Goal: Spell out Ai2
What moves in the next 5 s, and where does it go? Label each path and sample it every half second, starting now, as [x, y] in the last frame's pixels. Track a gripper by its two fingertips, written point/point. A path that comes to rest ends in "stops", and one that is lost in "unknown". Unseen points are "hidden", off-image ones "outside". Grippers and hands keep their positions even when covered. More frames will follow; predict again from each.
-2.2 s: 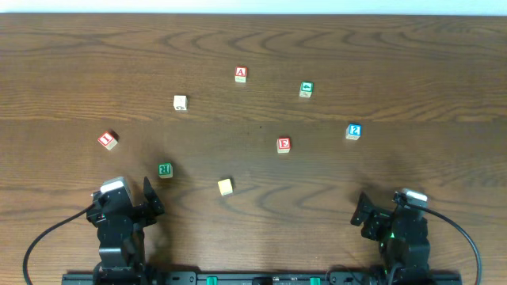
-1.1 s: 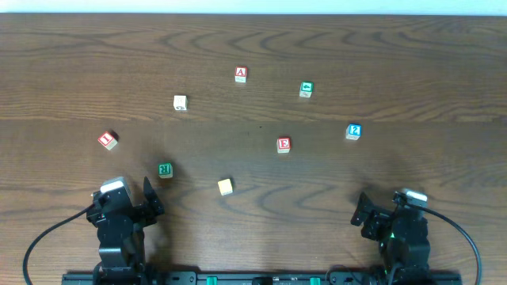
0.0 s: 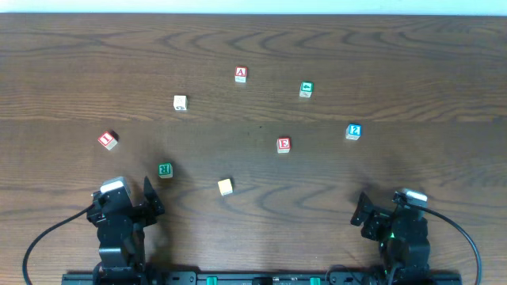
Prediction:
robot's left gripper: [106, 192]/[145, 180] [129, 188]/[164, 179] [133, 186]/[167, 177] [123, 149]/[159, 136] [74, 162]/[100, 133] [86, 146]/[110, 120] [100, 155]/[120, 128] [101, 157]/[118, 132] [103, 153]/[115, 135] [103, 144]/[110, 135] [106, 145]/[112, 138]

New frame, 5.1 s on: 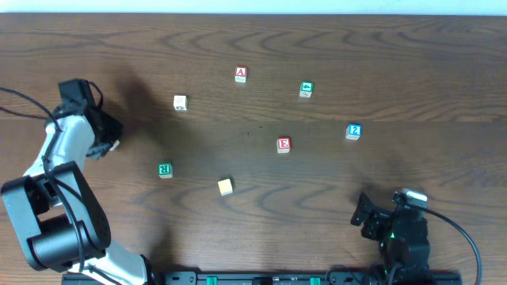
red letter I block: [110, 142] hidden hidden hidden hidden hidden hidden hidden hidden [261, 124] [261, 124]
robot's left gripper: [106, 144]/[112, 137] [163, 106]/[173, 103] [233, 110]/[242, 110] [250, 113]/[259, 113] [257, 117]/[266, 117] [256, 119]/[265, 119] [256, 122]/[265, 121] [256, 123]/[266, 122] [254, 124]/[267, 123] [251, 112]/[274, 112] [227, 78]/[259, 79]

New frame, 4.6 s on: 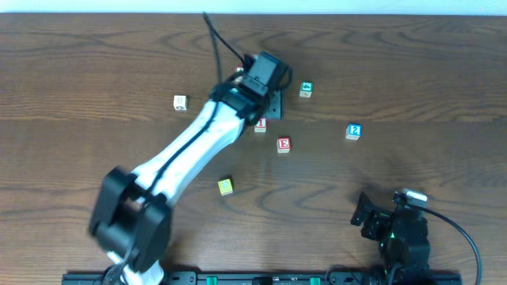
red letter A block: [241, 74] hidden [241, 74] hidden hidden hidden hidden hidden [239, 86] hidden hidden
robot's left gripper: [251, 101]/[276, 101] [223, 72]/[255, 73] [228, 54]/[257, 58] [221, 67]/[250, 68] [227, 79]/[250, 80] [231, 75]/[249, 76] [235, 75]/[246, 75] [234, 79]/[242, 79] [236, 81]/[246, 82] [228, 114]/[237, 115] [235, 125]/[244, 125]

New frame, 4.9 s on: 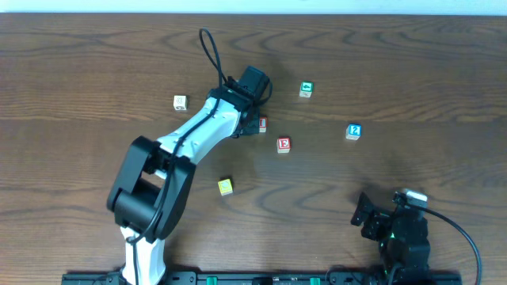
robot's left gripper: [234, 125]/[243, 125] [236, 123]/[245, 123] [236, 126]/[245, 126] [233, 126]/[249, 126] [235, 126]/[247, 126] [233, 124]/[250, 125] [229, 100]/[247, 101] [225, 77]/[226, 77] [184, 140]/[207, 140] [195, 131]/[224, 130] [188, 118]/[215, 115]
robot's right gripper: [363, 194]/[401, 206] [363, 194]/[401, 206] [363, 194]/[401, 206] [363, 194]/[401, 206] [363, 194]/[401, 206] [363, 194]/[401, 206] [363, 194]/[401, 206] [363, 194]/[401, 206] [351, 173]/[380, 182] [338, 174]/[356, 181] [348, 120]/[379, 134]

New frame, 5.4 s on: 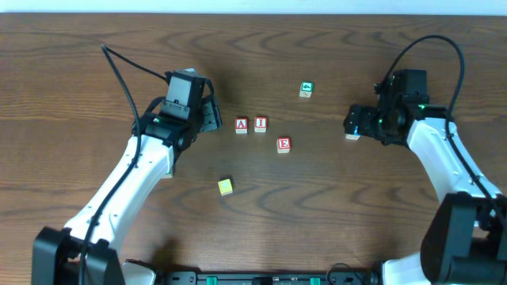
robot's right gripper: [346, 122]/[380, 130] [343, 120]/[376, 128] [339, 127]/[370, 134] [344, 131]/[361, 135] [348, 133]/[358, 135] [335, 123]/[344, 124] [283, 113]/[292, 112] [273, 119]/[282, 118] [274, 125]/[283, 124] stops

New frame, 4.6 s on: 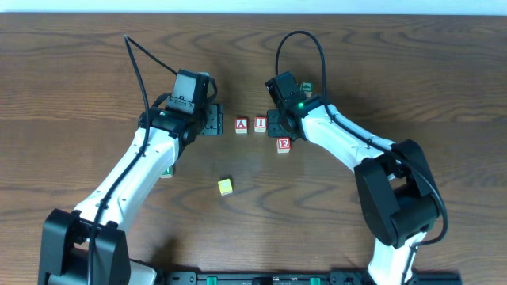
red letter E block: [284, 145] [284, 145] [284, 145] [284, 145] [284, 145] [284, 145] [284, 145] [284, 145] [282, 151] [271, 170] [265, 180]
robot's right gripper: [278, 126]/[286, 126] [277, 126]/[285, 126] [274, 127]/[282, 126] [272, 126]/[284, 126] [272, 124]/[284, 124] [273, 110]/[282, 110] [300, 119]/[300, 119] [290, 130]/[290, 130] [285, 142]/[285, 142] [270, 160]/[270, 160] [265, 165]/[265, 165]

